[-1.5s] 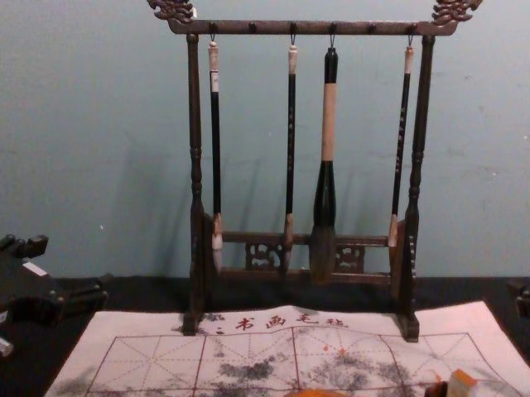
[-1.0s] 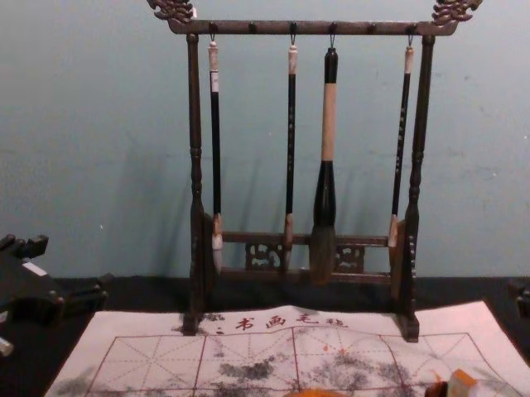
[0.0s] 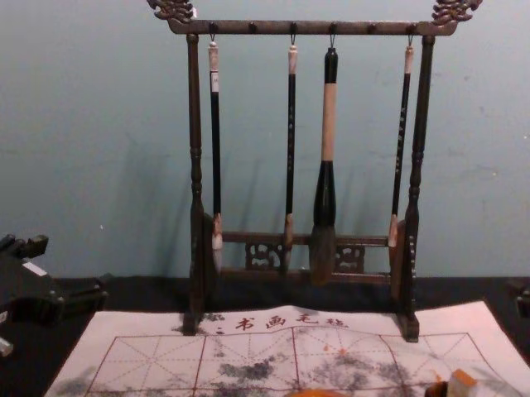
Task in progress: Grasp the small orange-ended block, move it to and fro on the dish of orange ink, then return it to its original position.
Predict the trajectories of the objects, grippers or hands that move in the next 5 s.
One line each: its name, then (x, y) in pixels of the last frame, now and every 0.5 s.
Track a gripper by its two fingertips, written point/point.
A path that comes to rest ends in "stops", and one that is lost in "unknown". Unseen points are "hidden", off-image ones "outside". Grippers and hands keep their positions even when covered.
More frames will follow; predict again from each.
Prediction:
right gripper: (519, 306)/(511, 287) outside outside (528, 395)/(512, 366) (527, 395)/(502, 362) (519, 395)/(492, 364) (514, 395)/(490, 363) (515, 395)/(490, 366) (495, 395)/(478, 372) (454, 391)/(470, 380) (459, 378)/(474, 367)

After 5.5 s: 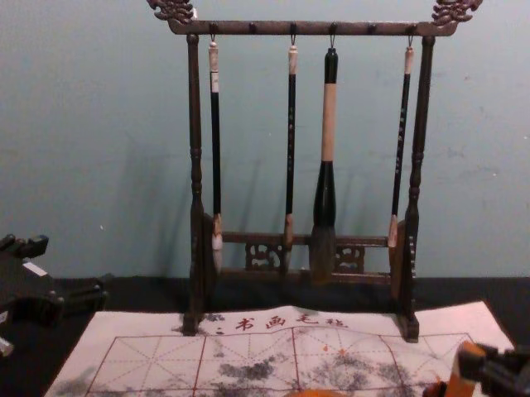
small orange-ended block: (463, 375) (413, 353) (357, 332) (315, 343) (315, 363) (321, 367) (316, 368) (318, 370) (325, 371) (332, 374) (318, 375)
right gripper: (464, 366)/(478, 354) (413, 339)/(427, 328) (357, 315)/(371, 305) (313, 326)/(327, 315) (311, 345)/(324, 334) (317, 351)/(330, 340) (311, 352)/(325, 340) (313, 355)/(327, 344) (319, 357)/(333, 345) (326, 364)/(339, 352) (313, 366)/(326, 354)

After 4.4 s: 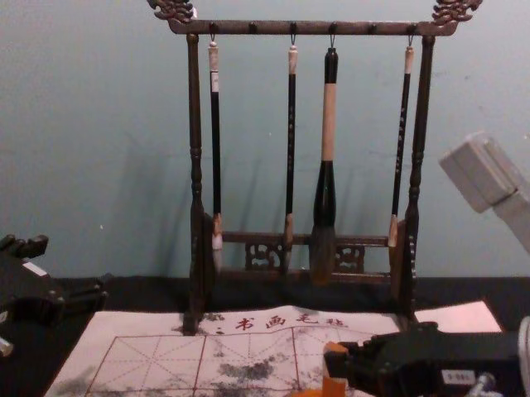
small orange-ended block: (335, 374) (321, 375) (307, 376) (300, 375) (317, 372) (339, 373) (338, 378) (314, 380) (303, 378) (320, 373) (336, 373)
right gripper: (329, 364)/(342, 352) (316, 366)/(329, 353) (303, 367)/(316, 355) (295, 367)/(309, 355) (313, 360)/(327, 348) (335, 363)/(349, 351) (334, 375)/(347, 362) (310, 379)/(324, 365) (298, 374)/(312, 361) (316, 362)/(330, 350) (331, 362)/(345, 351)

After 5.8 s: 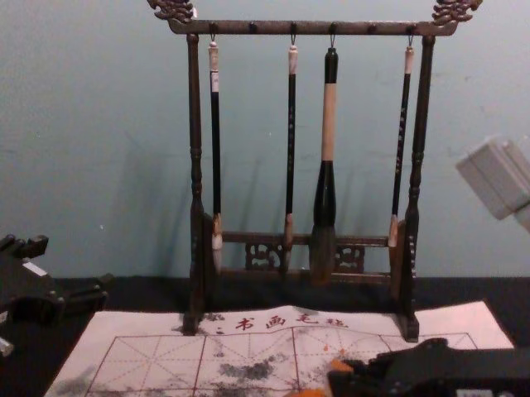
small orange-ended block: (338, 382) (306, 383) (303, 378) (320, 373) (325, 372) (321, 344) (357, 321) (406, 320) (459, 348) (467, 359) (462, 365)
right gripper: (333, 384)/(347, 370) (301, 385)/(316, 371) (299, 372)/(313, 359) (315, 364)/(329, 352) (321, 361)/(335, 349) (320, 327)/(334, 316) (358, 301)/(372, 290) (407, 300)/(422, 288) (459, 328)/(474, 317) (466, 339)/(481, 328) (461, 350)/(476, 338)

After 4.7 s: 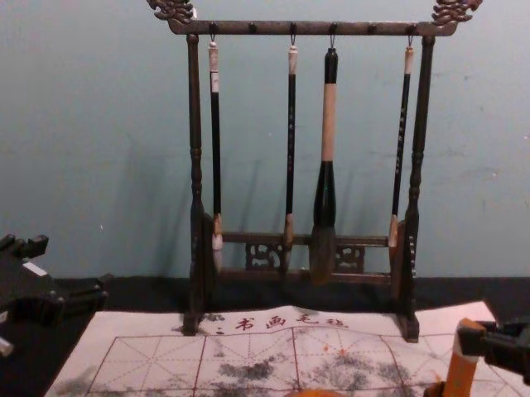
small orange-ended block: (463, 361) (461, 368) (459, 377) (461, 381) (463, 383) stops
right gripper: (463, 341)/(478, 330) (460, 356)/(475, 344) (455, 372)/(470, 361) (448, 379)/(472, 362) (439, 383)/(474, 360) (436, 381)/(477, 355) (461, 357)/(481, 334) (486, 332)/(485, 313) (496, 323)/(486, 305) stops

